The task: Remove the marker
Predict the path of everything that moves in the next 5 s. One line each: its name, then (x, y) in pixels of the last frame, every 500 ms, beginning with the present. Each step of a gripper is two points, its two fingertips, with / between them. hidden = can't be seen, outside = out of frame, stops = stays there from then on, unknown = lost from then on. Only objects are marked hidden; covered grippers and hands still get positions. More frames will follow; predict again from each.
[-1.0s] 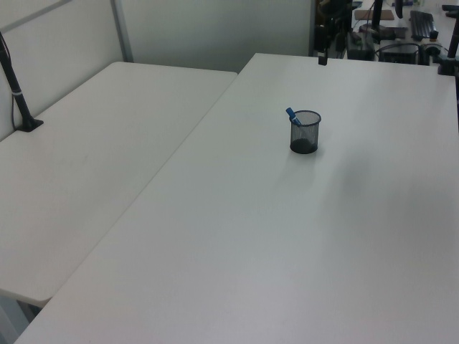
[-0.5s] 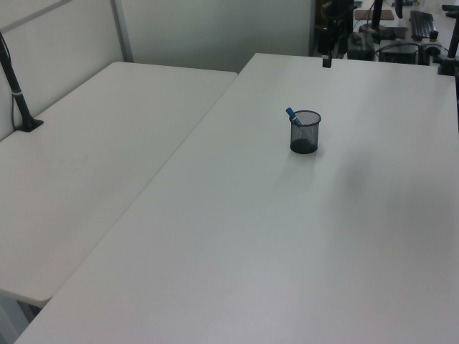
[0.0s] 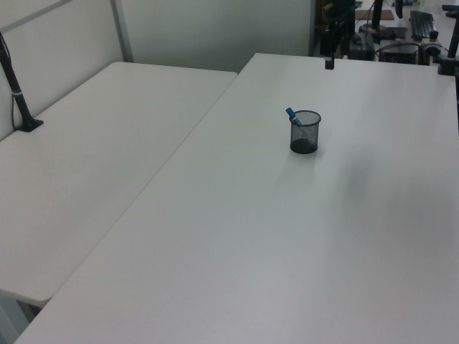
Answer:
blue and white marker: (301, 128) (301, 128) (301, 128) (301, 128) (301, 128) (301, 128) (300, 129) (299, 109) (306, 84) (323, 121) (330, 156)
gripper: (344, 56)/(330, 69) (342, 58)/(329, 71) (323, 67)/(311, 80) (303, 87)/(291, 101) (297, 101)/(287, 114) (293, 110)/(290, 114) (292, 111)/(289, 114) (289, 89)/(286, 91) (298, 61)/(296, 64) (311, 102)/(309, 105) (313, 143)/(312, 146)

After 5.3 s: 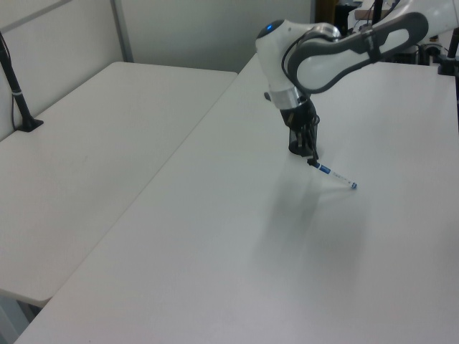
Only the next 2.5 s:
blue and white marker: (334, 174) (332, 184) stops
gripper: (314, 158)/(314, 162) (314, 164)/(313, 169) (312, 160)/(310, 169) (309, 118)/(301, 135) (321, 80)/(311, 94) (342, 48)/(329, 58)

